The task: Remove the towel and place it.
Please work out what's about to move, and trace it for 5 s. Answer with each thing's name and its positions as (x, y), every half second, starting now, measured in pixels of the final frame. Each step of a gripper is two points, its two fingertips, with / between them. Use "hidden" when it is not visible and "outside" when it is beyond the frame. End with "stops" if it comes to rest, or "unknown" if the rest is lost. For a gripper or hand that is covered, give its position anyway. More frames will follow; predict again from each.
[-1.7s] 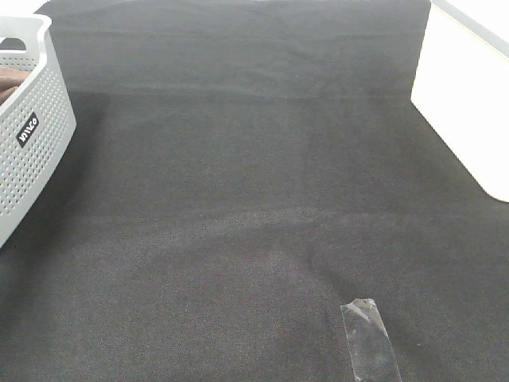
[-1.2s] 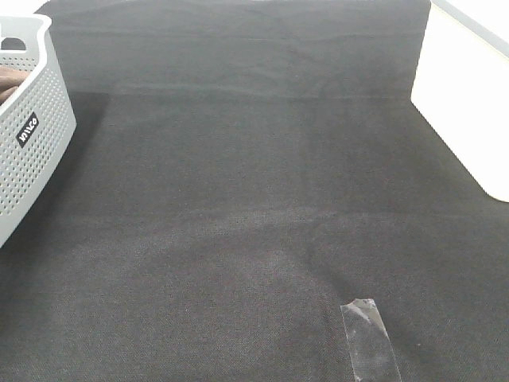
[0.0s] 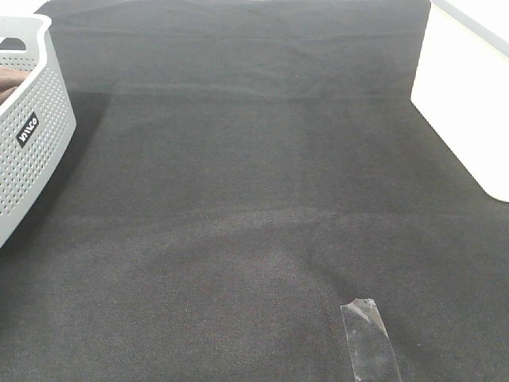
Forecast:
brown towel: (8, 82) (8, 82) (9, 81) (13, 51) (76, 53) (124, 72) (137, 71) (136, 67) (132, 71) (139, 78) (148, 79)
right gripper: outside outside outside outside (449, 123)/(495, 68) (396, 96)/(427, 54) (306, 89)/(326, 57) (232, 109)/(251, 73) (177, 130)/(199, 89) (189, 122)/(200, 104) (213, 121)/(218, 112)

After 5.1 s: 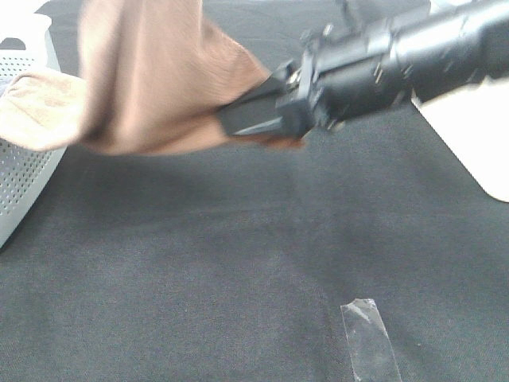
brown towel: (151, 80) (189, 63) (216, 76) (242, 56) (237, 55) (246, 53) (248, 45) (244, 46) (251, 53) (263, 55) (274, 57)
right gripper: (220, 121)/(223, 115) (328, 30)/(331, 25) outside outside outside outside outside outside outside outside outside

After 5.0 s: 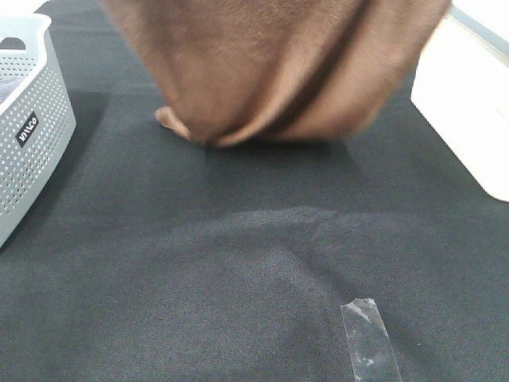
brown towel: (274, 57) (250, 84) (247, 175) (249, 228) (252, 265) (256, 272) stops
left gripper: outside (14, 32)/(11, 37) outside outside (10, 344)/(5, 352) outside outside outside outside (85, 380)/(75, 380) (107, 380)/(63, 380)
right gripper: outside (461, 13)/(466, 16) (470, 161)/(474, 168) (479, 264)/(484, 273) (482, 344)/(488, 351) (470, 380)/(476, 380) (450, 380)/(456, 380) (440, 380)/(447, 380) (433, 380)/(441, 380) (425, 380)/(435, 380) (412, 380)/(453, 380)

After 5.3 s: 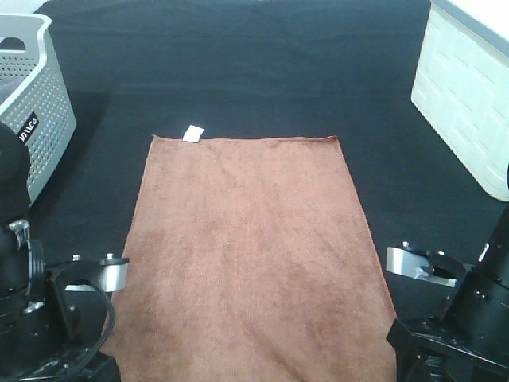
brown towel: (252, 272) (252, 272) (252, 272) (252, 272) (252, 272) (252, 272) (252, 272) (252, 272) (252, 272) (252, 270) (254, 259)
left gripper: (121, 380)/(56, 380) (131, 355)/(62, 346) (143, 193)/(81, 185) (147, 150)/(97, 146) (162, 156)/(118, 154) (169, 158)/(126, 158) (193, 156)/(150, 157) (196, 157)/(172, 157) (183, 160)/(178, 158) (182, 154)/(177, 153) (183, 129)/(178, 128)
right gripper: (404, 380)/(465, 380) (387, 297)/(449, 289) (389, 166)/(447, 165) (358, 136)/(406, 139) (332, 142)/(370, 143) (322, 146)/(360, 149) (309, 146)/(347, 147) (314, 146)/(335, 145) (325, 148)/(330, 146) (326, 142)/(331, 140) (330, 111)/(335, 110)

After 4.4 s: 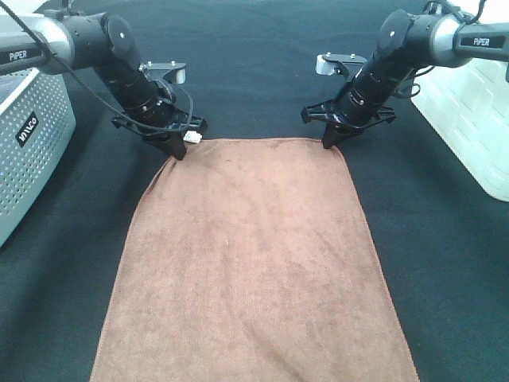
brown towel: (252, 272) (254, 261) (256, 250) (258, 240) (257, 240) (256, 245) (256, 249) (256, 251) stops
left gripper: (181, 159)/(177, 158) (182, 134)/(177, 133) (184, 109)/(178, 109) (185, 85)/(179, 85) (186, 78)/(181, 79) (188, 92)/(182, 93) (189, 99)/(182, 99) (191, 86)/(178, 85) (192, 72)/(175, 71) (193, 65)/(173, 64) outside
right gripper: (325, 148)/(330, 146) (329, 117)/(334, 116) (333, 86)/(338, 86) (338, 57)/(342, 58) (340, 68)/(345, 69) (335, 82)/(340, 83) (331, 86)/(340, 86) (328, 72)/(350, 74) (326, 59)/(361, 61) (324, 53)/(366, 54) outside

